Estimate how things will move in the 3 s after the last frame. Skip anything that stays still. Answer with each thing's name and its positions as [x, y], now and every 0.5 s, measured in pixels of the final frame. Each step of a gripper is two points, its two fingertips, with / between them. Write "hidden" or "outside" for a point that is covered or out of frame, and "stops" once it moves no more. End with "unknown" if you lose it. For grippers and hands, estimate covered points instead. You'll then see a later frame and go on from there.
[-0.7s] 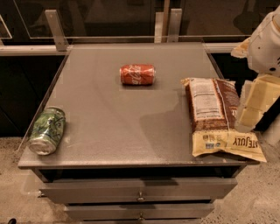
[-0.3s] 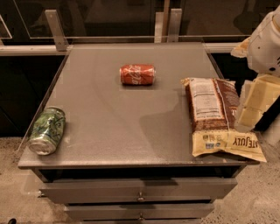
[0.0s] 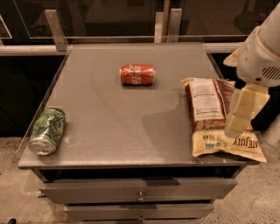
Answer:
brown and yellow chip bag: [217, 117] [217, 117] [217, 117] [217, 116] [221, 110] [224, 102] [226, 91]
robot gripper: [231, 136]/[228, 122] [217, 149]/[213, 134] [206, 151]/[204, 138] [199, 146]/[199, 138] [203, 128]/[203, 124] [209, 104]/[209, 101] [214, 80]/[213, 76]

